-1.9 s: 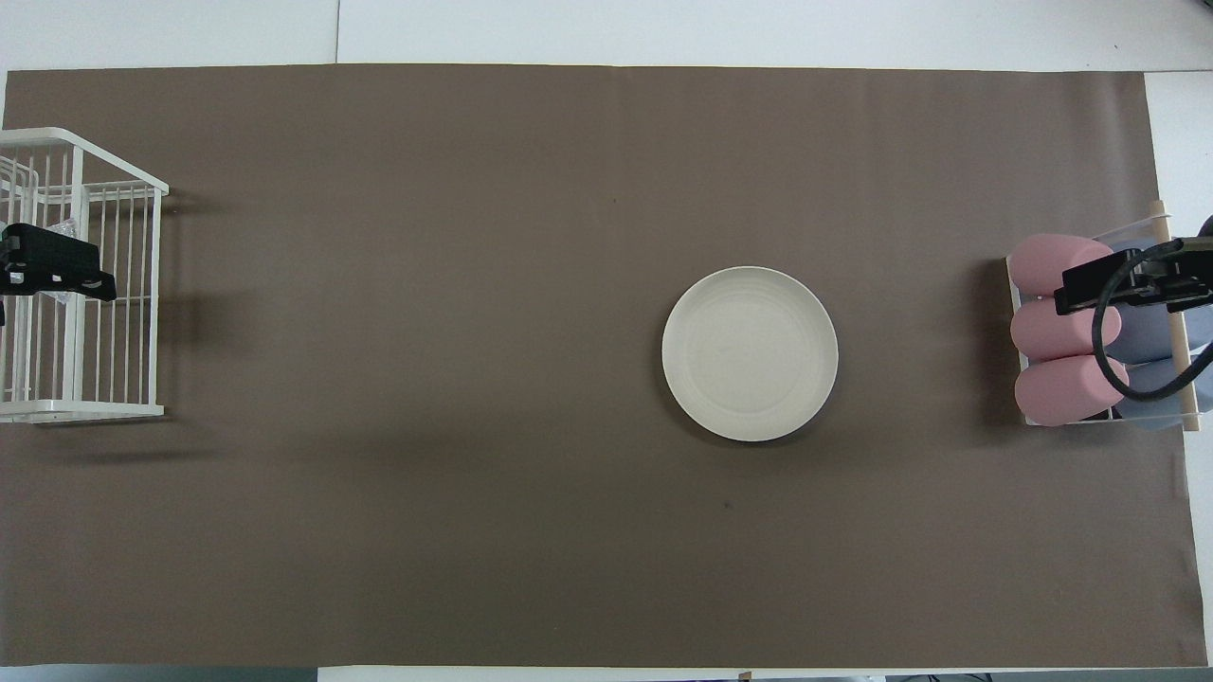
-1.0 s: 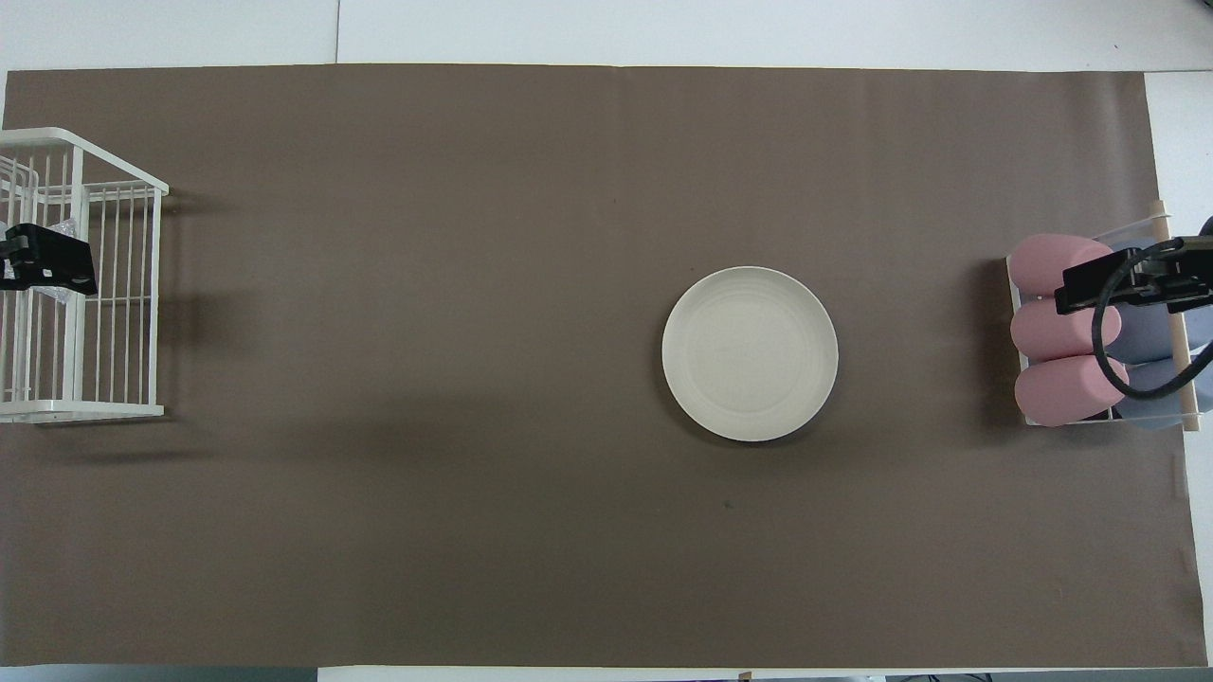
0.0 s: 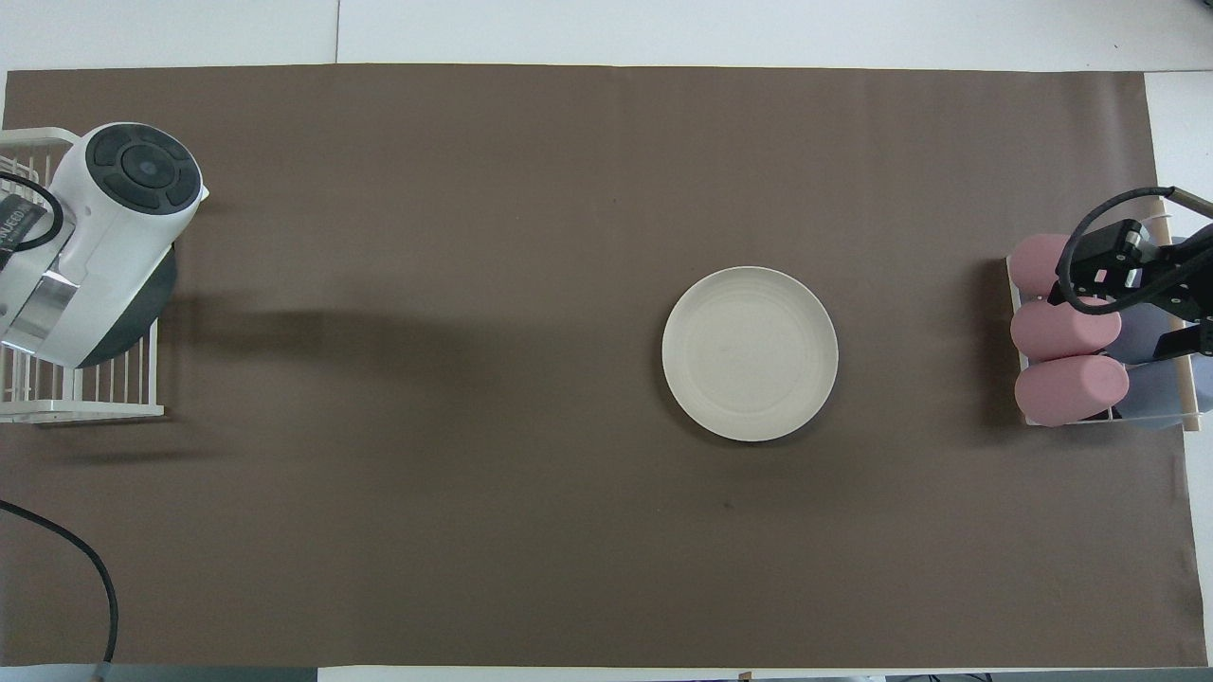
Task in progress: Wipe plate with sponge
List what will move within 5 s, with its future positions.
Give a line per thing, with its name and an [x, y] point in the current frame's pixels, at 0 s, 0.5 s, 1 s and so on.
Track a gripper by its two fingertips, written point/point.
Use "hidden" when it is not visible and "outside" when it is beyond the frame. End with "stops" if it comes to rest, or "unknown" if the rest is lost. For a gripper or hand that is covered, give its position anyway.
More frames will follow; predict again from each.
silver mesh sponge: hidden hidden hidden hidden [114, 288] [155, 281] [320, 343] [463, 396] [572, 395] [586, 398] [586, 396]
robot's left gripper: [117, 266]/[13, 261] [96, 259]/outside [57, 255]/[36, 254] [27, 237]/[23, 237] [86, 257]/[82, 258] [107, 252]/[106, 255] [275, 330]/[275, 332] [418, 384]/[419, 385] [533, 382]/[533, 383] stops
robot's right gripper: [1158, 344]/[1057, 294] [1114, 390]/[1037, 308] [1088, 396]/[1021, 308] [997, 391]/[946, 297] [881, 406]/[843, 307] [849, 414]/[811, 316] [831, 424]/[789, 328] [819, 410]/[786, 311] [696, 432]/[681, 332] [649, 443]/[636, 342] [612, 457]/[598, 356]

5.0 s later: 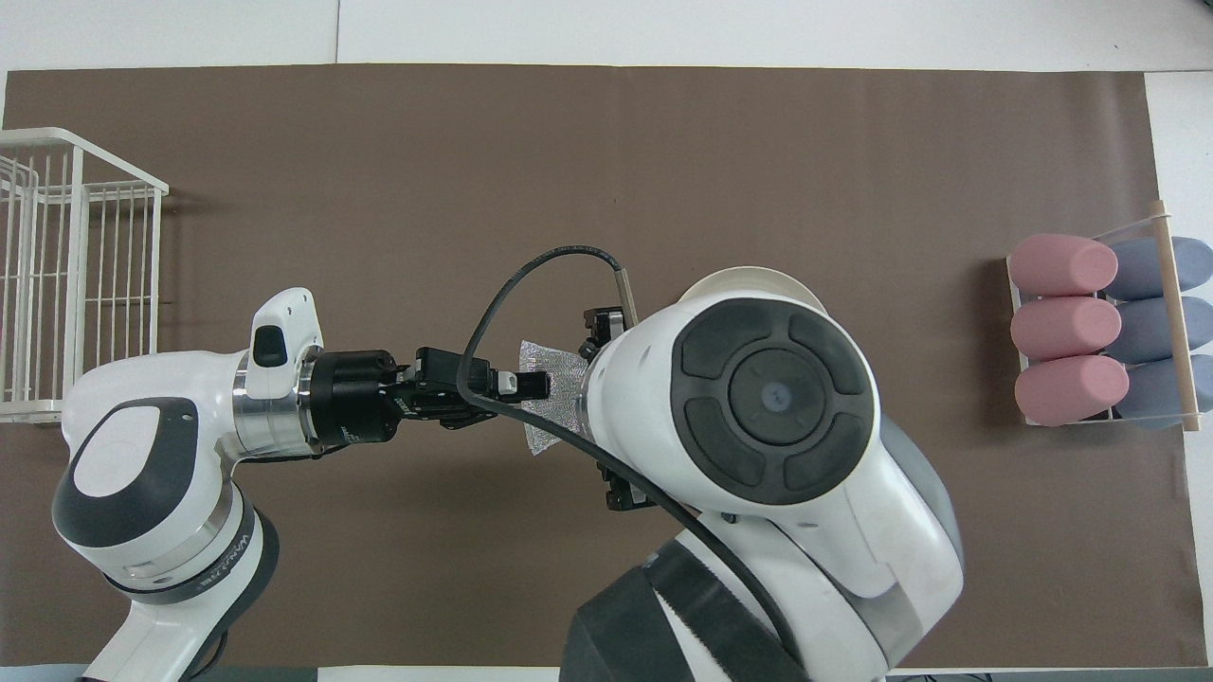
silver mesh sponge: [586, 396] [586, 396] [586, 396] [587, 399] [588, 400] [596, 374] [641, 336] [676, 345] [688, 354] [723, 352] [761, 341]
robot's left gripper: [541, 381]/[541, 382] [541, 381]/[541, 382] [540, 381]/[541, 382] [542, 386]/[543, 387] [539, 384]/[540, 394] [461, 365]/[458, 405] [368, 378]/[339, 414] [222, 342]/[152, 362] [122, 327]/[20, 337] [101, 309]/outside [133, 289]/[28, 295]
robot's right gripper: [612, 457]/[598, 356] [607, 450]/[595, 350] [603, 434]/[594, 363] [599, 405]/[598, 394] [599, 404]/[598, 397] [606, 391]/[605, 384] [659, 324]/[658, 318] [692, 341]/[691, 336] [699, 355]/[697, 350] [737, 347]/[736, 342] [780, 333]/[778, 328]

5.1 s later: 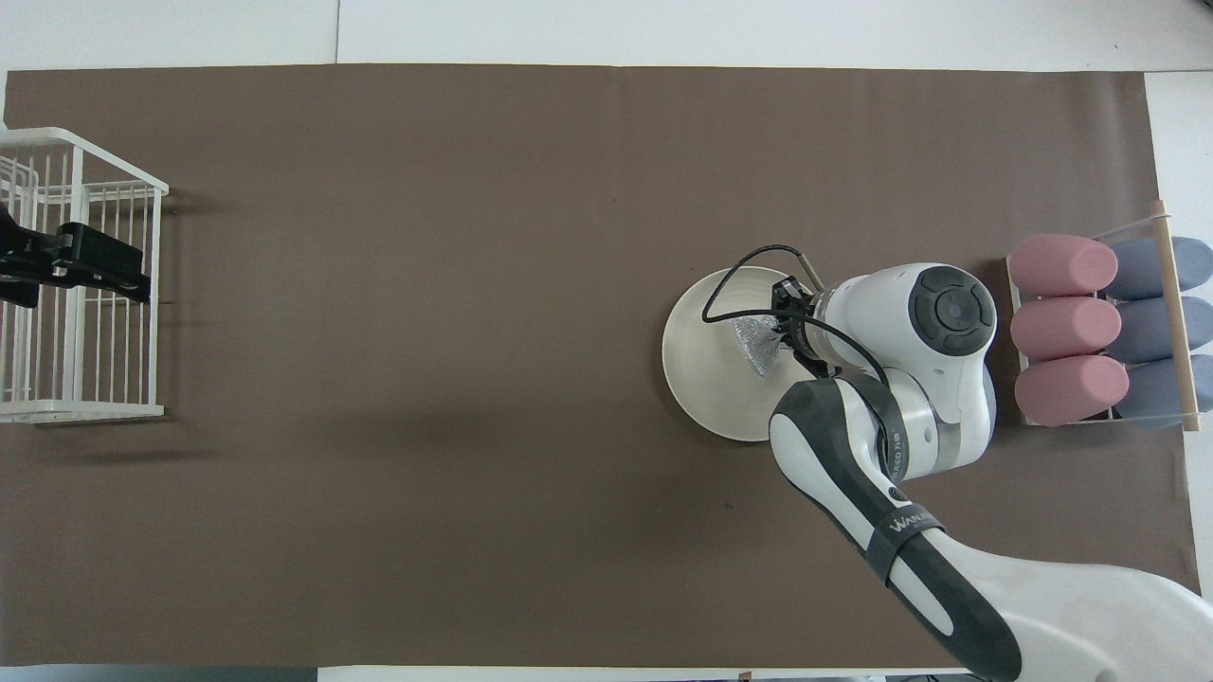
silver mesh sponge: [766, 339] [709, 366] [742, 351] [748, 349] [713, 357] [687, 345] [688, 333] [627, 343] [589, 345] stops
robot's left gripper: [136, 290]/[31, 296] [138, 287]/[32, 293] [137, 287]/[31, 293] [134, 294]/[27, 300] [132, 303]/[28, 314] [131, 303]/[28, 315] [130, 304]/[27, 315] [240, 289]/[164, 328] [430, 322]/[399, 370] [553, 343]/[528, 382] [574, 350]/[550, 382]
robot's right gripper: [780, 333]/[778, 329] [723, 359]/[721, 355] [751, 343]/[748, 339] [769, 338]/[766, 333] [710, 367]/[708, 362] [702, 337]/[701, 332] [714, 326]/[712, 319] [639, 361]/[639, 353] [601, 356]/[601, 348] stops

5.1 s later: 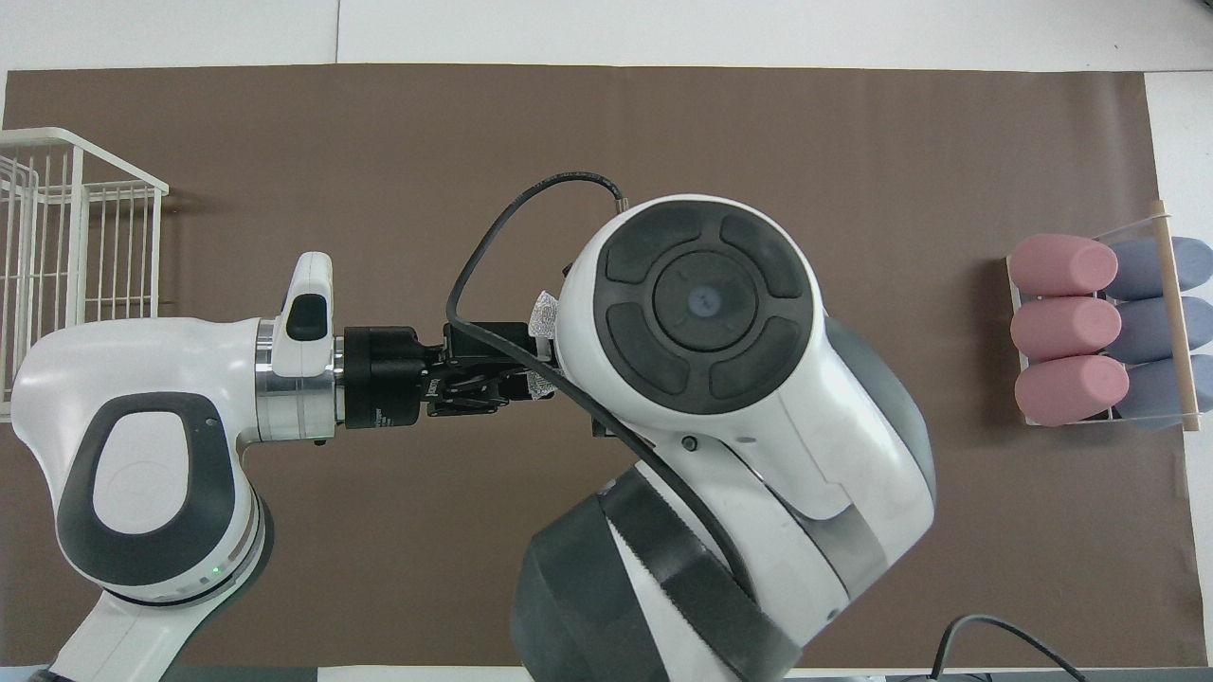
silver mesh sponge: [589, 345] [589, 345] [589, 347] [586, 351] [582, 353] [569, 356] [493, 357] [397, 377] [299, 394] hidden hidden
robot's left gripper: [572, 349]/[548, 380] [552, 344]/[534, 372] [556, 349]/[541, 373] [554, 360]/[553, 362] [554, 360]/[553, 362] [537, 364]/[535, 366] [480, 359]/[477, 361] [387, 372]/[382, 373] [235, 380]/[229, 381] [53, 334]/[45, 334] [11, 310]/[4, 310]
robot's right gripper: [604, 355]/[605, 348] [604, 355]/[604, 347] [605, 355]/[605, 347] [605, 354]/[605, 347] [632, 372]/[622, 307] [806, 377]/[738, 298] [951, 363]/[862, 305] [1064, 323]/[962, 306] [1121, 308]/[1021, 308] [1130, 306]/[1030, 309] [1136, 306]/[1036, 310]

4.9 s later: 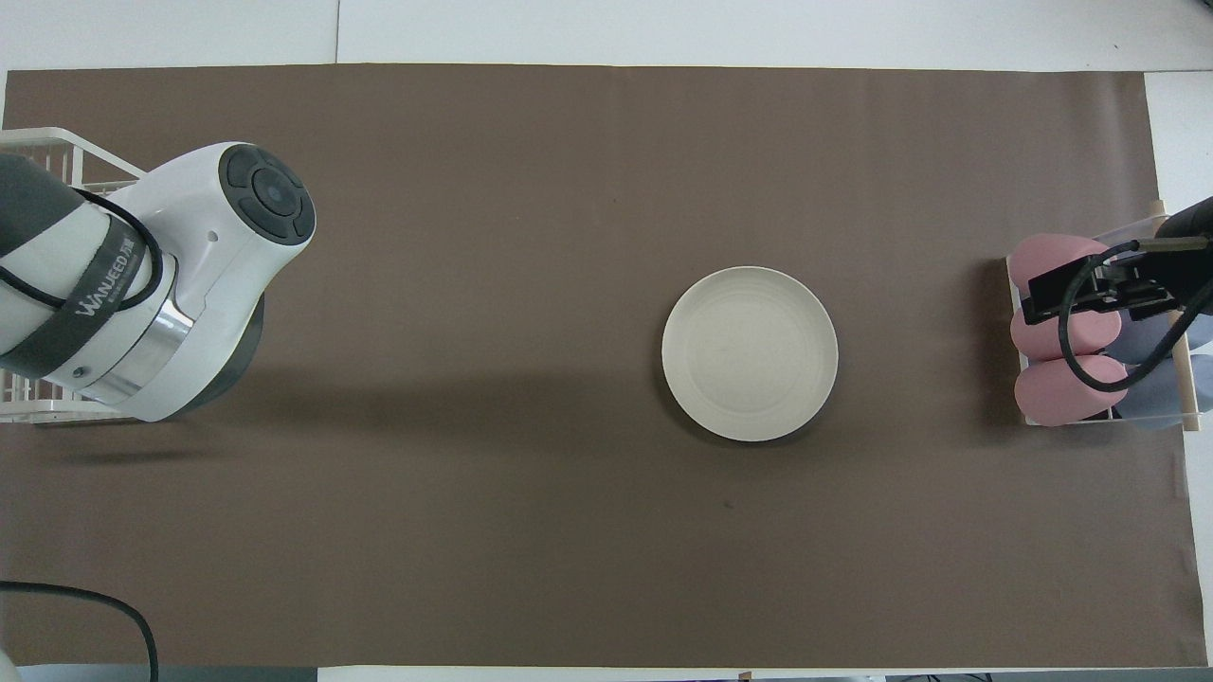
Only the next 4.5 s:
robot's left gripper: [15, 310]/[8, 309] [48, 305]/[42, 305] [52, 296]/[47, 295] [58, 291]/[48, 290] [97, 292]/[12, 284] [115, 285]/[19, 281] [100, 262]/outside [88, 295]/outside [127, 350]/[20, 374] [149, 317]/[48, 341]
robot's right gripper: [1131, 306]/[1031, 310] [1148, 306]/[1048, 310] [1167, 298]/[1065, 301] [1189, 297]/[1085, 301] stops

